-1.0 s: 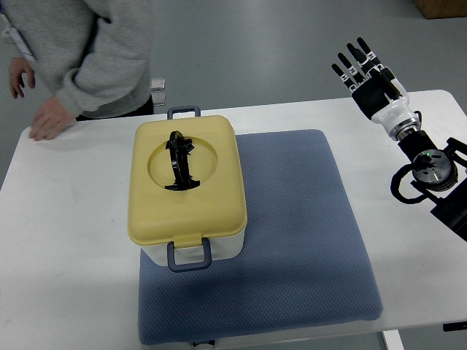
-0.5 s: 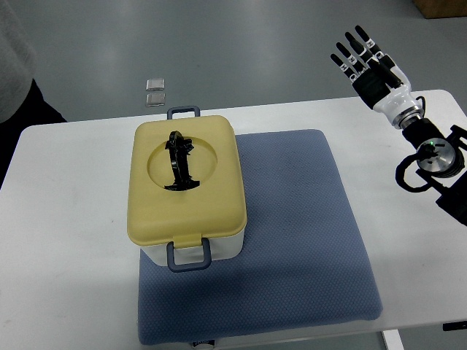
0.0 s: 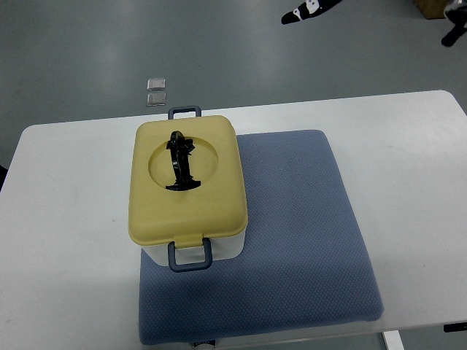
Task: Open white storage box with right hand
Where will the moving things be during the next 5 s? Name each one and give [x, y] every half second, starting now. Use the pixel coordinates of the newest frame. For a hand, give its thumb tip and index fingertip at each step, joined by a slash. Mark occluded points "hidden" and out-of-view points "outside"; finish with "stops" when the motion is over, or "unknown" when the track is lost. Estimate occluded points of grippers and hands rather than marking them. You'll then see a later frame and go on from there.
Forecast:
yellow box lid with black handle: [187, 180] [187, 180] [187, 180] [187, 180] [187, 180] [187, 180] [190, 182] [178, 157] [253, 77] [362, 112] [357, 152]
black and white robot hand: [283, 21]/[255, 0] [208, 95]/[138, 52] [202, 134]/[127, 99] [212, 164]/[142, 145] [201, 165]/[136, 144] [198, 167]/[144, 150] [196, 157]/[170, 158] [183, 121]/[163, 127] [279, 27]/[260, 29] [377, 84]/[357, 84] [377, 125]/[359, 126]

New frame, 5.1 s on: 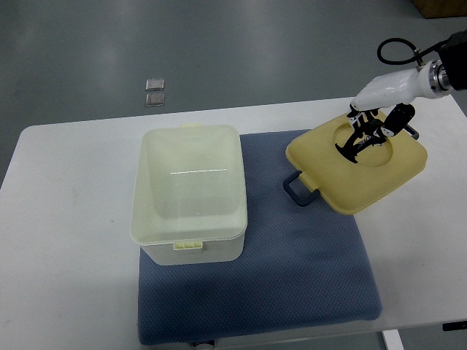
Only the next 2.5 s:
yellow box lid with black handle: [356, 160] [310, 173] [306, 185] [303, 190] stops
black and white robot hand: [377, 133]/[359, 134] [330, 147]/[313, 146] [308, 160]/[291, 158] [323, 150]/[274, 120] [348, 46]/[329, 23] [373, 50]/[354, 26]

